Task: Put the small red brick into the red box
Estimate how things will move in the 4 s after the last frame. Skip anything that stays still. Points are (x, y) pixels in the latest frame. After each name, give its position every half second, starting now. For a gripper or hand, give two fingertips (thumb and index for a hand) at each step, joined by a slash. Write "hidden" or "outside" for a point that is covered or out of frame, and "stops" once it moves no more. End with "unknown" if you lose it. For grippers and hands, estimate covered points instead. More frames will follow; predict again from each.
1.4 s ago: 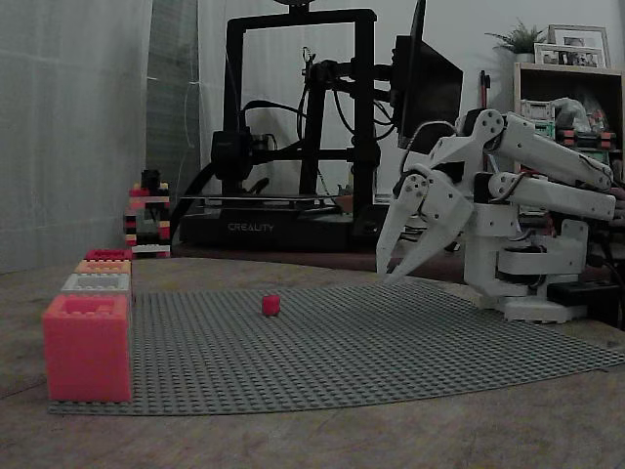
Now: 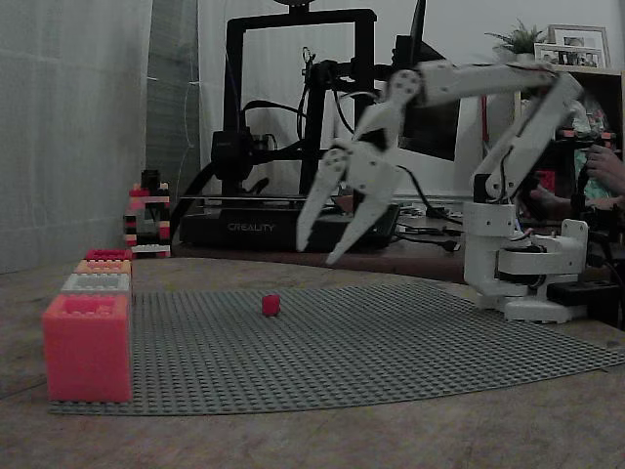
small red brick: (270, 305) (270, 305) (270, 305) (218, 264) (150, 241) hidden hidden hidden hidden
human hand on the left: (538, 187)/(526, 193) (529, 190)/(519, 196) (522, 193)/(513, 199) (510, 178)/(497, 184) (485, 176)/(469, 182) (472, 180)/(456, 187) outside outside outside
human hand on the right: (596, 151)/(586, 149) (587, 149)/(576, 146) (580, 147)/(568, 144) (573, 142)/(560, 144) (564, 144)/(550, 149) (560, 147)/(545, 153) outside outside outside
gripper: (323, 262)/(304, 253) (292, 293)/(269, 288) (283, 308)/(264, 304) (260, 302)/(253, 300) (140, 224)/(136, 220) (113, 251)/(110, 245) (138, 251)/(134, 246) (338, 265)/(338, 265) (386, 280)/(386, 280)

